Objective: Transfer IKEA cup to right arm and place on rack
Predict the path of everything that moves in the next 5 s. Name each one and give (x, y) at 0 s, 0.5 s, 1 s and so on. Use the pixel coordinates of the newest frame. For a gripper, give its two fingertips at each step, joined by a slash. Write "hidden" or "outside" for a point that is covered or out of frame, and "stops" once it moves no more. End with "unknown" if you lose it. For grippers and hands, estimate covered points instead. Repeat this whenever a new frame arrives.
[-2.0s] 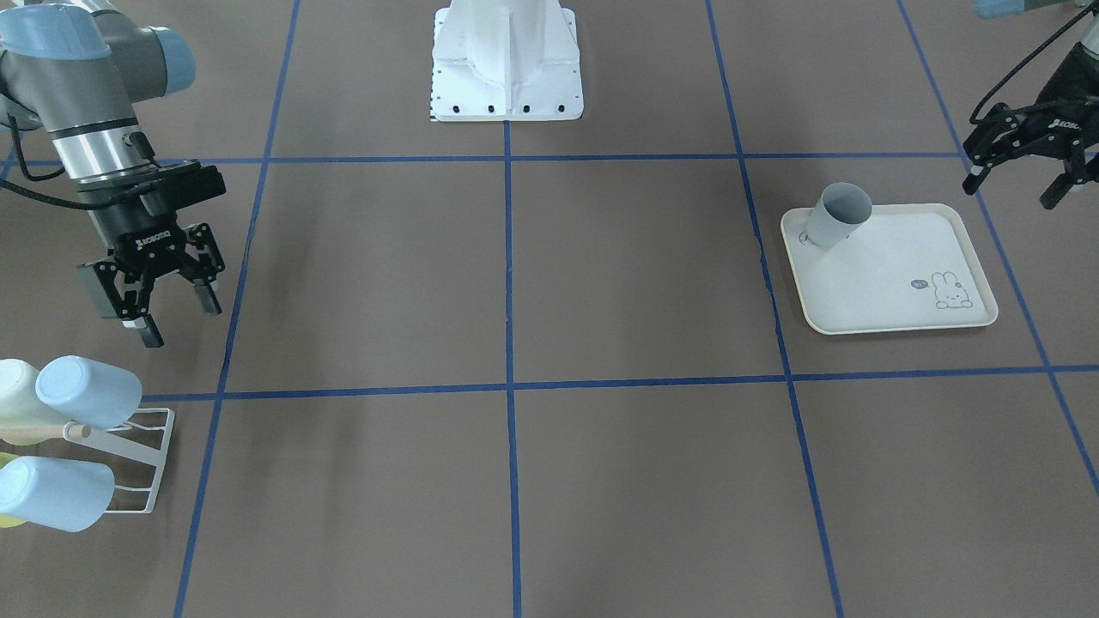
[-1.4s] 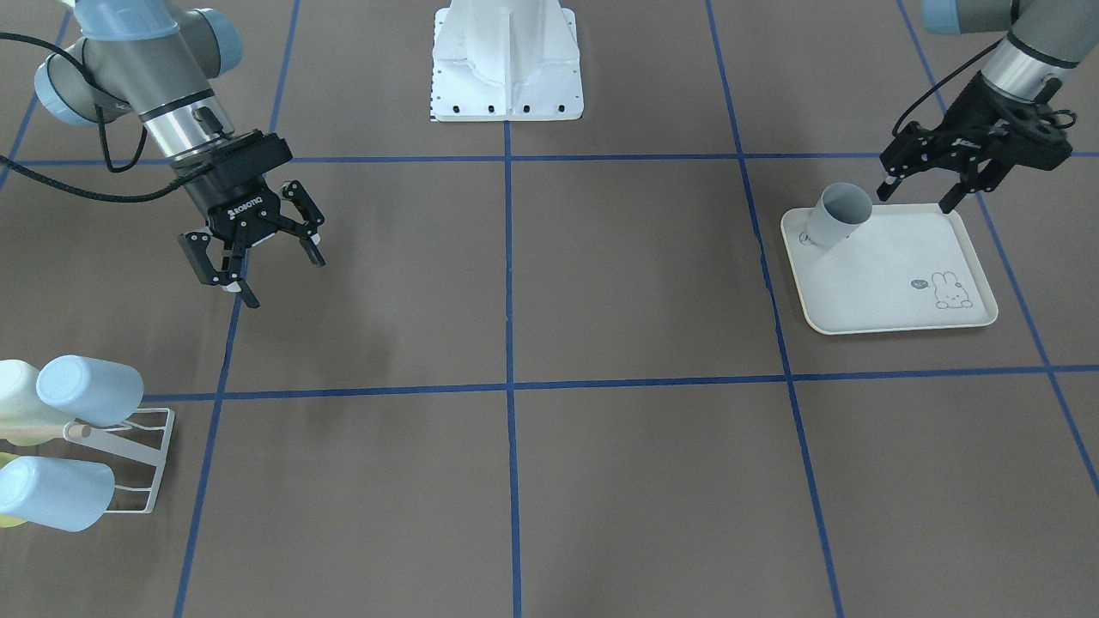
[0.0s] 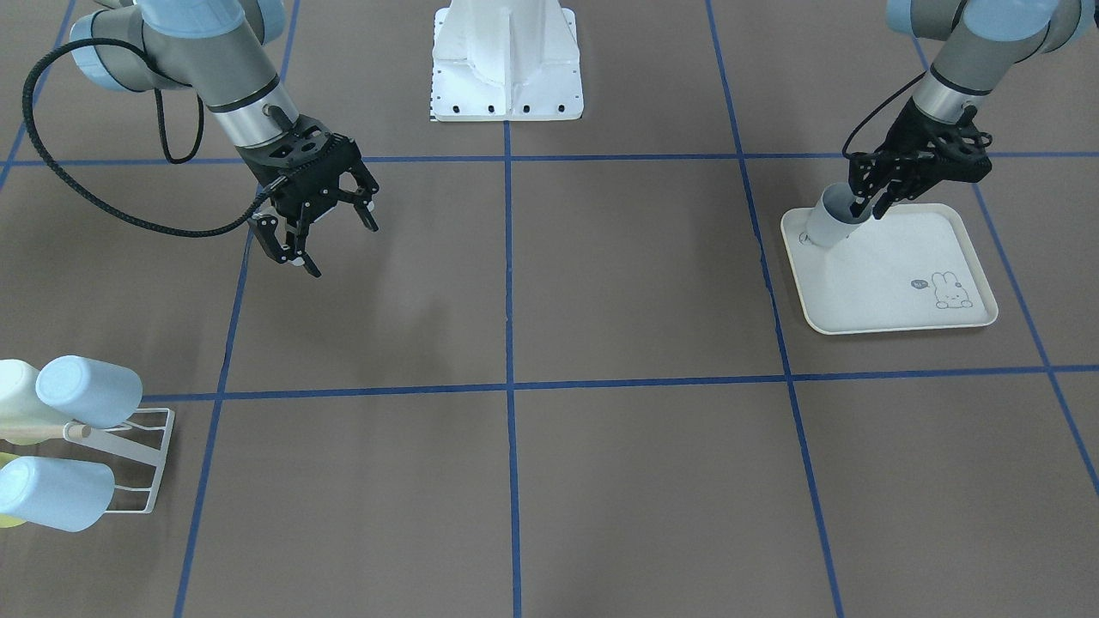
grey cup: (838, 215) (839, 216) (842, 215) (851, 212) (753, 188) (640, 161) (567, 147) (539, 147) (530, 153) (523, 158) (520, 160)
robot's left gripper: (877, 216)/(853, 214) (868, 213)/(859, 212) (875, 214)/(874, 214) (890, 212)/(889, 212) (806, 206)/(805, 205) (675, 173)/(674, 172) (594, 153)/(594, 152) (570, 155)/(569, 155) (560, 162)/(559, 162) stops
robot's right gripper: (371, 232)/(319, 273) (372, 232)/(321, 273) (379, 228)/(330, 269) (416, 224)/(374, 267) (452, 231)/(420, 278) (469, 212)/(445, 262) (501, 191)/(479, 243) (513, 180)/(492, 233) (517, 165)/(498, 219) (517, 157)/(499, 212) (519, 156)/(502, 208)

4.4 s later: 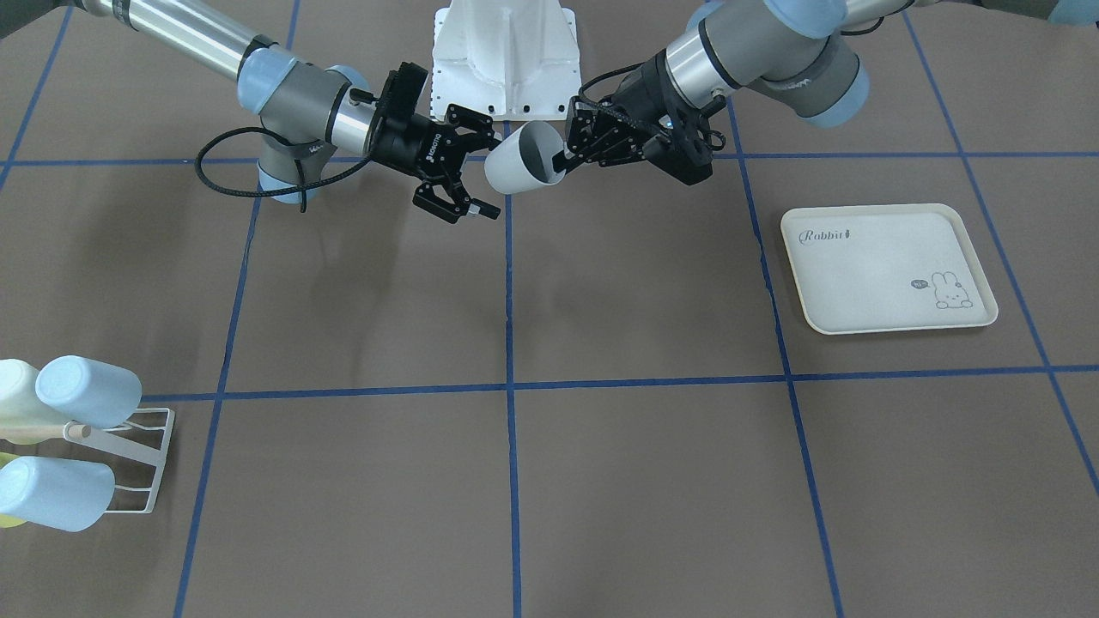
grey cup: (524, 158) (521, 160) (518, 161) (517, 161) (517, 161) (517, 161) (458, 194) (393, 231) (327, 268) hidden hidden
robot's left gripper: (558, 167)/(557, 167) (556, 167)/(556, 167) (551, 170)/(550, 170) (550, 170)/(549, 170) (550, 170)/(549, 170) (567, 173)/(538, 157) (634, 204)/(582, 186) (729, 209)/(664, 198) (884, 218)/(810, 205) (962, 221)/(882, 206) (954, 217)/(876, 200)
robot's right gripper: (517, 158)/(499, 212) (518, 157)/(502, 209) (518, 155)/(502, 206) (520, 157)/(505, 204) (521, 162)/(509, 200) (520, 162)/(508, 201) (491, 195)/(476, 231) (434, 262)/(416, 295) (333, 279)/(311, 308) (167, 261)/(146, 286) outside

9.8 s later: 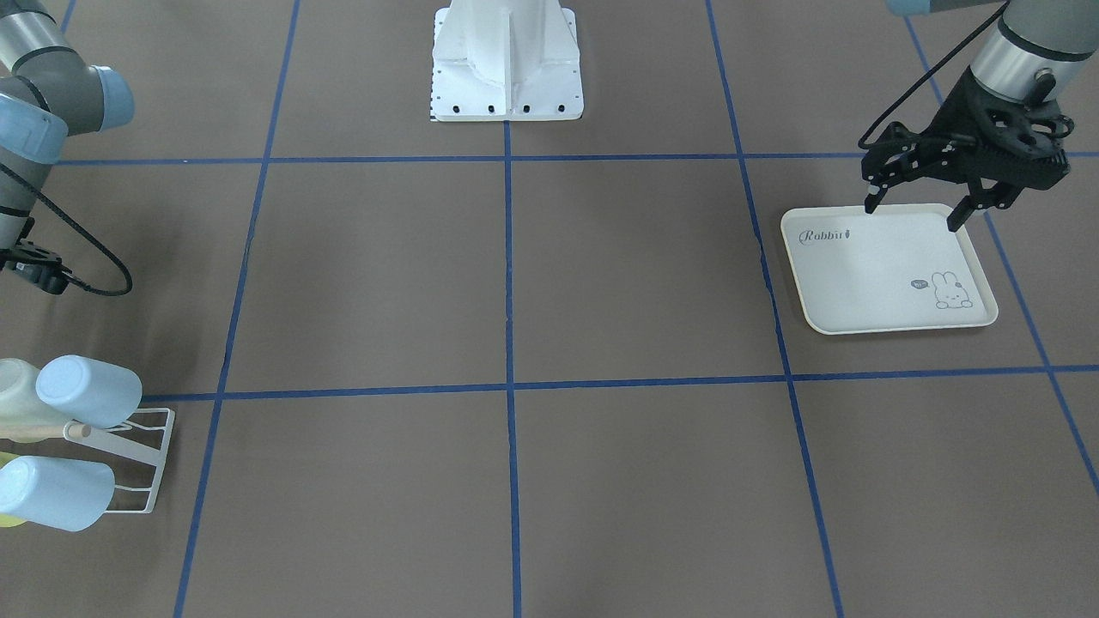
robot's left gripper: (947, 226)/(871, 209) (948, 226)/(871, 209) (948, 226)/(871, 209) (947, 226)/(870, 209) (949, 227)/(872, 209) (1021, 234)/(936, 216) outside outside outside outside outside

